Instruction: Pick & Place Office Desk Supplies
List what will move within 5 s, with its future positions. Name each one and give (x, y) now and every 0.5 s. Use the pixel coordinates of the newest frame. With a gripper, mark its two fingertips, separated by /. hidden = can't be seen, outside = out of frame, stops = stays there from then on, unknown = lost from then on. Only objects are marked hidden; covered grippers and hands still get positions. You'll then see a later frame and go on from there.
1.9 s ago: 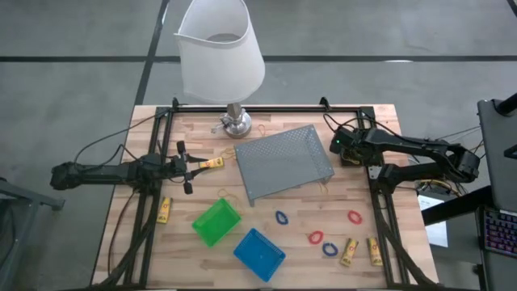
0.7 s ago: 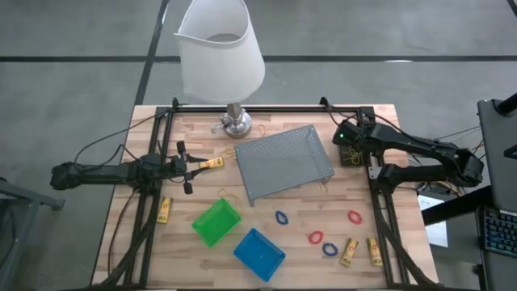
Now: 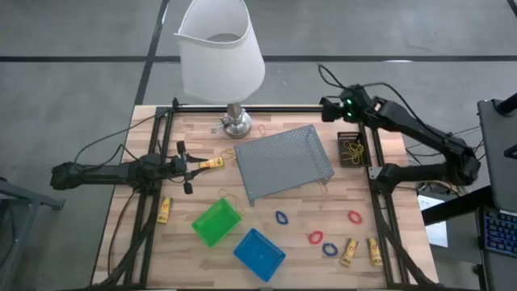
robot's right gripper: (330, 108)/(339, 108) (301, 99)/(309, 98) (276, 102)/(283, 99) (265, 111)/(271, 108) (259, 112)/(266, 110) (258, 117)/(264, 116) (258, 121)/(265, 119) (259, 123)/(266, 121) (261, 127)/(267, 125) (259, 129)/(265, 128) (255, 133)/(261, 132)

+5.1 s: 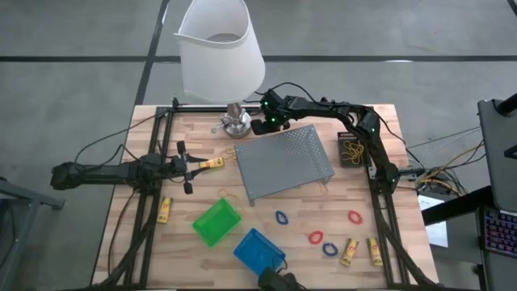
robot's right gripper: (256, 134)/(262, 133) (256, 136)/(262, 135) (264, 143)/(270, 141) (267, 138)/(273, 136) (273, 134)/(280, 132) (280, 134)/(286, 132) (279, 134)/(284, 132) (280, 136)/(285, 135) (282, 136)/(284, 135) stops

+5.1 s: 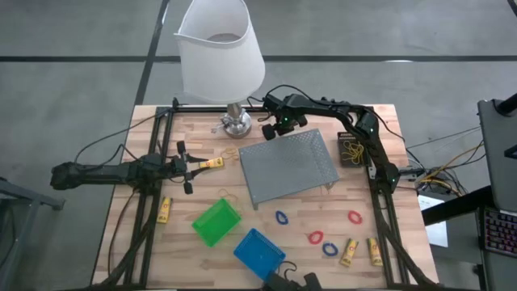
yellow rubber band: (264, 132) (265, 131) (279, 124) (308, 107) (331, 107) (354, 113) (359, 133) (356, 150) (351, 155) (349, 158) (349, 159)
robot's right gripper: (281, 133)/(281, 133) (284, 129)/(284, 129) (289, 117)/(289, 117) (306, 100)/(306, 100) (342, 99)/(342, 99) (358, 108)/(358, 108) (371, 129)/(371, 129) (369, 143)/(370, 143) (356, 147)/(356, 147) (348, 154)/(348, 154) (348, 156)/(348, 156)

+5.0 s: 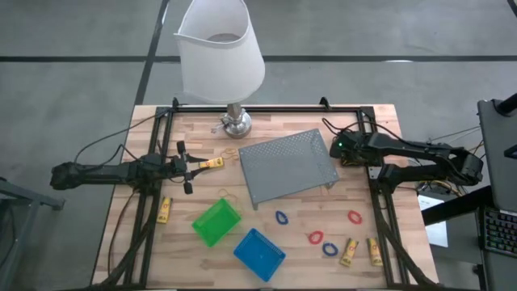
robot's right gripper: (348, 156)/(348, 156) (347, 155)/(347, 155) (347, 155)/(347, 155) (347, 154)/(347, 154) (345, 152)/(348, 153) (343, 152)/(350, 153) (347, 140)/(353, 141) (341, 136)/(347, 136) (337, 142)/(343, 142) (335, 148)/(340, 148) (332, 153)/(335, 158)

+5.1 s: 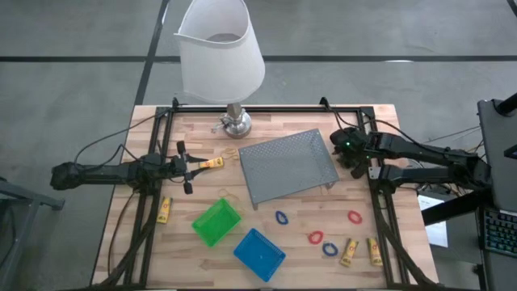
robot's right gripper: (332, 154)/(336, 160) (332, 160)/(335, 165) (330, 163)/(332, 170) (328, 167)/(331, 174) (327, 170)/(331, 177) (327, 171)/(329, 176) (326, 173)/(327, 175) (326, 174)/(326, 174) (328, 171)/(328, 171) (330, 164)/(330, 164) (333, 153)/(333, 153)

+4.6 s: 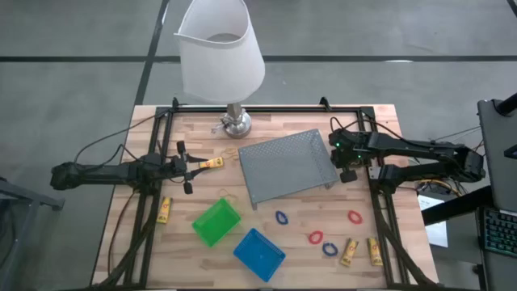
yellow rubber band: hidden hidden (338, 154) (342, 149) (345, 144) (347, 145) (346, 147) (347, 154) (348, 160) stops
robot's right gripper: (330, 162)/(330, 162) (334, 151)/(334, 151) (339, 137)/(339, 137) (347, 126)/(347, 126) (350, 128)/(350, 128) (352, 128)/(352, 128) (357, 136)/(357, 136) (355, 147)/(355, 147) (353, 152)/(353, 152) (352, 156)/(352, 156) (351, 157)/(351, 157)

